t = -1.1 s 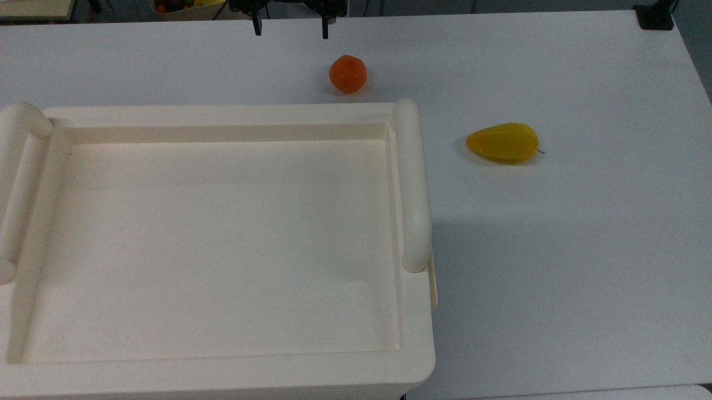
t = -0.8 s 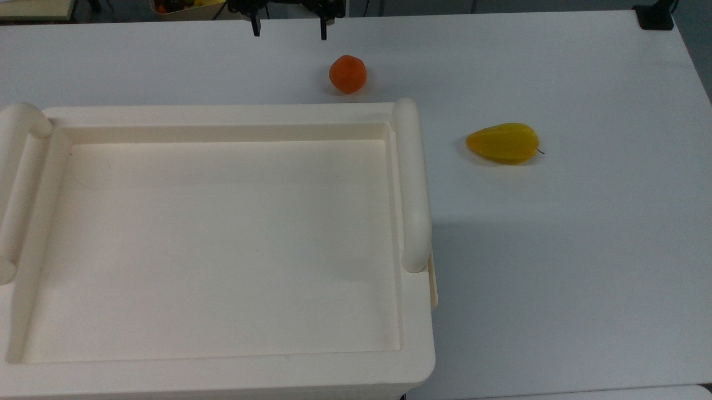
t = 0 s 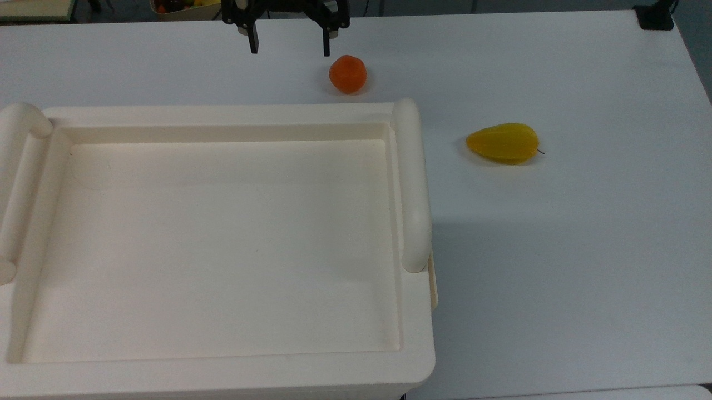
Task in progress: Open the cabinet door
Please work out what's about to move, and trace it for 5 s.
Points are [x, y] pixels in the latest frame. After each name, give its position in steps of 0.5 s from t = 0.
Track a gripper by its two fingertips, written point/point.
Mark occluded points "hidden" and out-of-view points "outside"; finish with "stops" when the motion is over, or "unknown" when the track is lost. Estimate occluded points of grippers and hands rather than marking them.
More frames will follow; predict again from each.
cream cabinet door: hidden hidden hidden hidden hidden hidden hidden hidden [246, 122] [238, 110] [231, 101]
gripper: [260, 49]/[325, 52] [306, 97]/[375, 94] [314, 138]/[383, 137] [324, 161]/[372, 160] [336, 161]/[362, 160] [343, 155]/[355, 155] [344, 149]/[354, 149] [340, 128]/[350, 128] [313, 97]/[355, 100] [291, 26]/[356, 32] outside

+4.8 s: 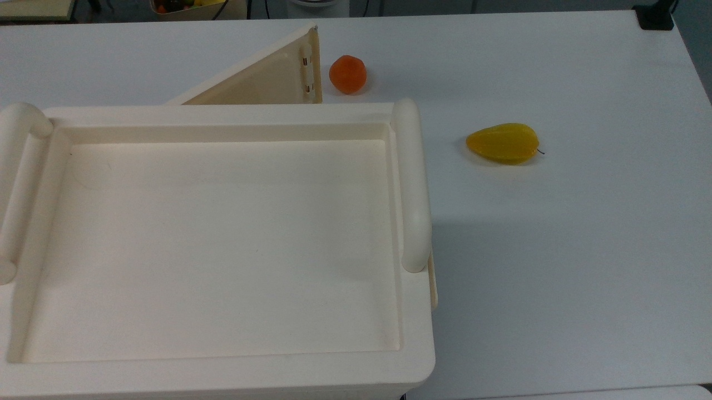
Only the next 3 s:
cream cabinet door: [234, 103] [228, 97] [223, 94] [211, 85] [178, 72] [153, 68] [141, 68]
gripper: outside outside [303, 36]/[378, 38] [285, 32]/[355, 37] [247, 19]/[314, 23] [262, 30]/[325, 31] [262, 36]/[322, 37]

